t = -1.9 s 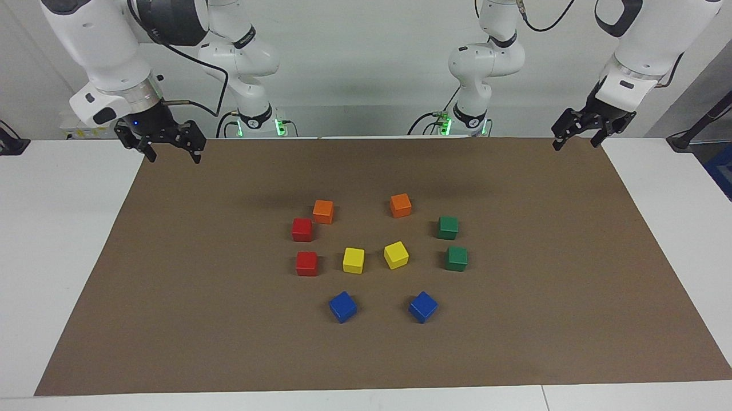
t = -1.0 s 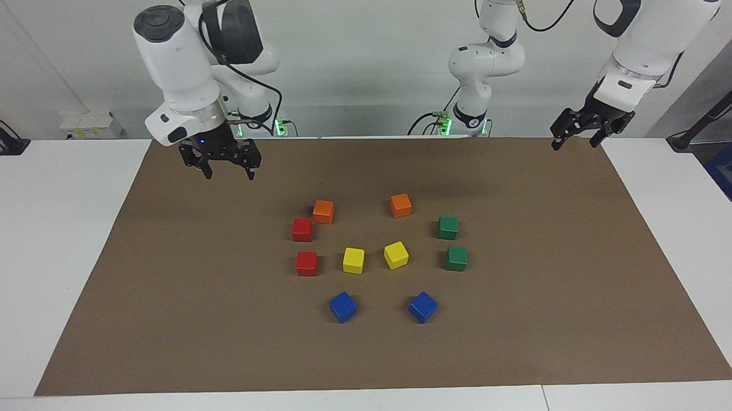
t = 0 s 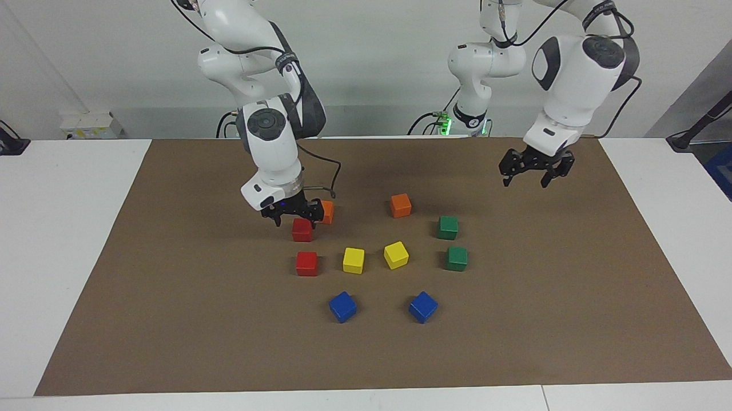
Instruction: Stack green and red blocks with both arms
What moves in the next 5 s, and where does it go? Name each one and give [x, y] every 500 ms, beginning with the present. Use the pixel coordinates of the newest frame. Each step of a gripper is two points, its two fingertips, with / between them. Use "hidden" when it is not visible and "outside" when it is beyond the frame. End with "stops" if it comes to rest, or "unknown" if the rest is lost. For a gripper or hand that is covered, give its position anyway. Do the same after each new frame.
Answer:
red block: [302, 229] [302, 229] [302, 229] [302, 229] [300, 230] [273, 237] [228, 247] [214, 254] stops
green block: [447, 227] [447, 227] [447, 227] [447, 227] [447, 227] [445, 227] [459, 224] [514, 206] [560, 198] [565, 203] [562, 208]
robot's left gripper: [509, 183]/[544, 184] [462, 209]/[495, 214] [449, 216]/[481, 222] [436, 220]/[466, 224] [431, 228]/[460, 232] [434, 232]/[451, 234] [443, 231]/[460, 233] [502, 206]/[521, 208] [553, 198]/[572, 201] [553, 208]/[571, 210] [552, 213]/[570, 214]
robot's right gripper: [280, 225]/[312, 227] [279, 228]/[311, 229] [280, 228]/[311, 230] [283, 232]/[313, 233] [287, 233]/[312, 234] [272, 238]/[290, 238] [207, 251]/[227, 249] [205, 259]/[224, 257] [201, 261]/[230, 258] [203, 238]/[240, 236] [272, 249]/[309, 250]

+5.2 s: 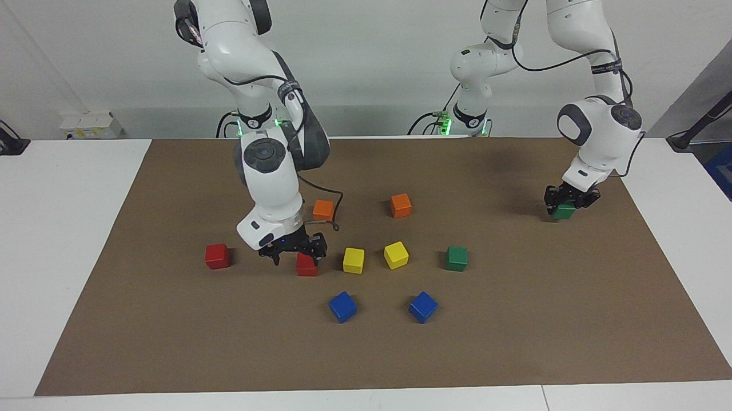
red block: [307, 264] [307, 264] [308, 263] [311, 262] [308, 256] [232, 234] [195, 242] [203, 244] [207, 244] stops
green block: [456, 258] [456, 258] [456, 258] [456, 258] [456, 258] [456, 258] [456, 258] [456, 258] [457, 258] [470, 252] [531, 228]
robot's left gripper: [552, 213]/[569, 214] [545, 215]/[562, 215] [544, 216]/[561, 216] [555, 213]/[586, 214] [533, 218]/[569, 224] [472, 229]/[505, 239] [451, 244]/[484, 255] [444, 254]/[475, 262] [438, 253]/[467, 261] [451, 252]/[469, 257] [517, 224]/[538, 226]
robot's right gripper: [278, 262]/[314, 263] [291, 270]/[326, 271] [294, 275]/[326, 276] [301, 268]/[333, 270] [300, 260]/[318, 262] [217, 238]/[239, 237] [185, 248]/[206, 246] [195, 251]/[215, 249] [199, 253]/[219, 251] stops

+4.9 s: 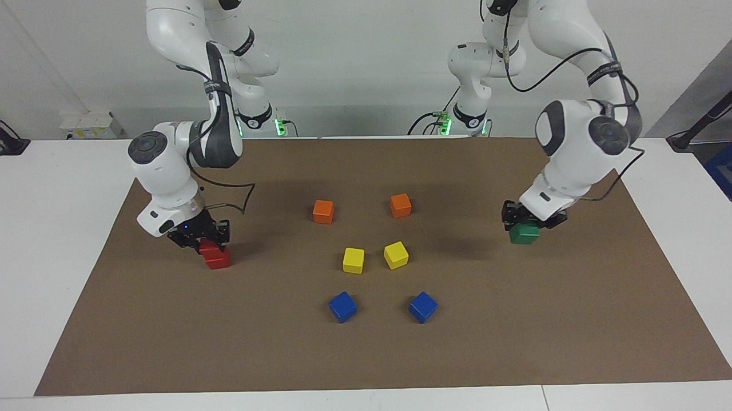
green block: [525, 232] [582, 201] [573, 201] [567, 203] [562, 204] stops
robot's left gripper: [508, 228]/[528, 231] [568, 196]/[588, 200] [558, 200]/[576, 202] [553, 204]/[571, 205] [548, 206]/[565, 206] [547, 204]/[563, 204] [543, 201]/[569, 202] [562, 195]/[593, 197] [582, 177]/[615, 176] [586, 144]/[622, 144] [572, 140]/[609, 140]
robot's right gripper: [201, 252]/[221, 250] [192, 250]/[227, 246] [187, 238]/[222, 235] [181, 185]/[220, 182] [165, 139]/[207, 136] [163, 152]/[205, 150] [157, 151]/[200, 150] stops

